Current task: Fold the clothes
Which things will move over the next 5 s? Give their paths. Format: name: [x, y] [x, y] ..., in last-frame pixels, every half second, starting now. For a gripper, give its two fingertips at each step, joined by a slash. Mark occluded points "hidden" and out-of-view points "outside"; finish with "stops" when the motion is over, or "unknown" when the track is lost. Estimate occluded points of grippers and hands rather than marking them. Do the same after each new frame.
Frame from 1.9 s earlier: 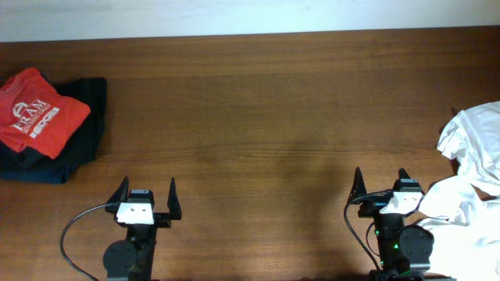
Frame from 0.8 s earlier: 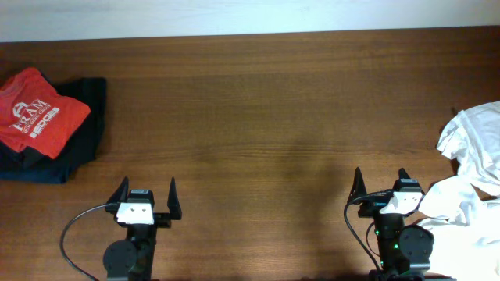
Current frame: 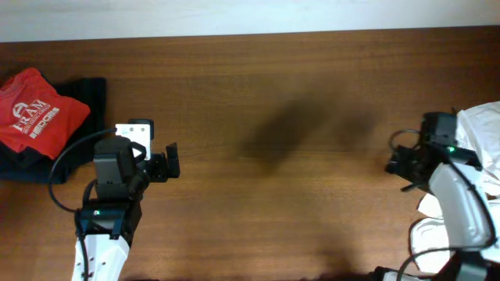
white t-shirt: [473, 199] [461, 195] [383, 144] [383, 144] [340, 136] [275, 122] [275, 121] [275, 121] [277, 122] [277, 125] [277, 126]
robot's left gripper: [132, 148]/[173, 147] [132, 148]/[173, 147] [133, 145]/[174, 145] [256, 152]/[282, 157] [273, 146]/[273, 146] [162, 121]/[185, 104] [228, 161]/[259, 151] [226, 162]/[243, 152] [203, 178]/[203, 178] [192, 188]/[192, 188] [191, 177]/[191, 177]
robot's right gripper: [396, 166]/[433, 184] [412, 181]/[412, 181] [295, 121]/[328, 120] [364, 152]/[401, 164] [377, 150]/[416, 164] [380, 151]/[419, 165] [380, 151]/[419, 165] [380, 154]/[419, 167] [392, 157]/[431, 174] [393, 161]/[418, 176] [403, 173]/[403, 173]

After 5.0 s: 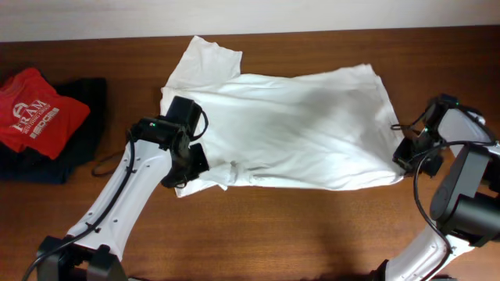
white t-shirt: [277, 126] [292, 84] [284, 67] [296, 64] [293, 129] [293, 121] [294, 118] [294, 117] [296, 116] [297, 116] [297, 128]
robot's left gripper: [191, 177]/[191, 177] [120, 19]/[120, 19] outside [163, 81]/[163, 81] [172, 187]/[172, 187] [182, 119]/[182, 119] [191, 100]/[191, 100] [183, 119]/[199, 116] [184, 116]/[198, 114] [185, 120]/[198, 118] [187, 160]/[189, 159]
robot's right gripper: [403, 173]/[403, 173] [467, 70]/[467, 71] outside [427, 102]/[429, 102] [409, 195]/[410, 195] [406, 159]/[409, 161] [414, 128]/[414, 128] [393, 150]/[408, 158] [403, 134]/[403, 134] [390, 154]/[400, 158] [401, 184]/[406, 187]

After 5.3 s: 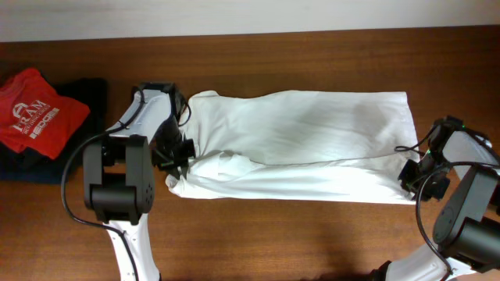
robot's left gripper: [181, 183]/[184, 182] [197, 172]/[217, 167] [213, 149]/[213, 149] [207, 124]/[227, 123] [191, 71]/[216, 71] [206, 97]/[219, 97] [200, 88]/[217, 88] [213, 68]/[230, 69] [234, 102]/[235, 102] [230, 82]/[230, 82] [229, 82]/[229, 82]
robot's right gripper: [406, 195]/[412, 199] [418, 177]/[427, 182] [417, 177]/[428, 183] [417, 177]/[428, 183] [416, 176]/[429, 183] [416, 178]/[429, 185] [430, 109]/[445, 118] [426, 114]/[442, 123] [425, 115]/[442, 124] [426, 111]/[443, 119] [386, 89]/[398, 91]

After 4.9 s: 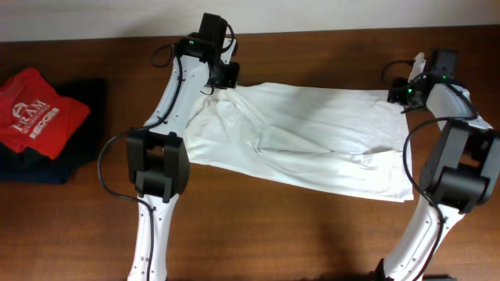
white t-shirt: [301, 138] [294, 147] [289, 154] [287, 158] [287, 158] [286, 158] [284, 158] [280, 161] [274, 166] stops
robot's left gripper: [229, 82]/[229, 82] [227, 88]/[227, 88] [215, 123]/[215, 123] [211, 133]/[213, 133] [216, 96]/[232, 96] [255, 112]/[255, 112] [223, 108]/[223, 108] [207, 138]/[207, 138] [190, 169]/[209, 170] [176, 145]/[185, 143] [183, 135]/[183, 135]
robot's right gripper: [389, 92]/[406, 97] [402, 107]/[402, 107] [425, 155]/[425, 155] [418, 164]/[423, 166] [391, 168]/[397, 170] stops

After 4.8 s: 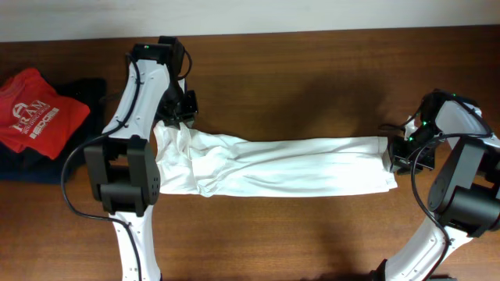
robot's left gripper: [181, 128]/[191, 126] [161, 162]/[161, 162] [139, 153]/[157, 150] [192, 168]/[193, 168] [194, 173]/[200, 173] [198, 190]/[206, 190] [223, 155]/[228, 155] [172, 120]/[197, 114] [156, 122]/[182, 113] stops
robot's right gripper: [391, 171]/[397, 173] [391, 171]/[397, 173] [391, 171]/[397, 173] [391, 171]/[397, 173] [389, 171]/[398, 174] [388, 170]/[399, 174] [388, 171]/[399, 174] [382, 168]/[401, 174] [377, 146]/[395, 151] [372, 156]/[376, 157] [378, 171]/[378, 171]

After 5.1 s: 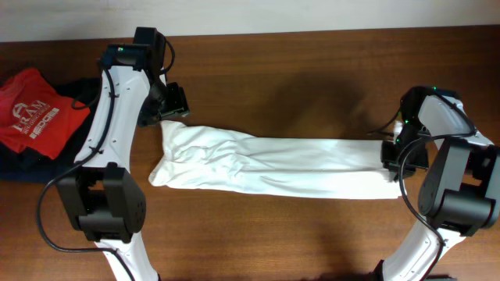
white t-shirt: [273, 164] [276, 165] [285, 162] [294, 158] [276, 159] [262, 159] [262, 159] [252, 160] [235, 157] [245, 154] [261, 151]
robot's left gripper: [155, 124]/[182, 116] [155, 124]/[182, 116] [155, 122]/[183, 114] [155, 122]/[183, 114] [155, 123]/[183, 114] [155, 123]/[183, 115] [172, 161]/[203, 157] [181, 165]/[181, 165] [214, 126]/[215, 126] [233, 125]/[251, 129] [196, 114]/[212, 113]
robot's right gripper: [390, 180]/[393, 181] [397, 161]/[423, 170] [380, 170]/[406, 176] [407, 149]/[407, 150] [315, 149]/[316, 148] [285, 154]/[304, 150] [329, 144]/[351, 142] [354, 143]/[377, 144] [375, 144]/[398, 147] [371, 142]/[398, 146] [244, 156]/[259, 150]

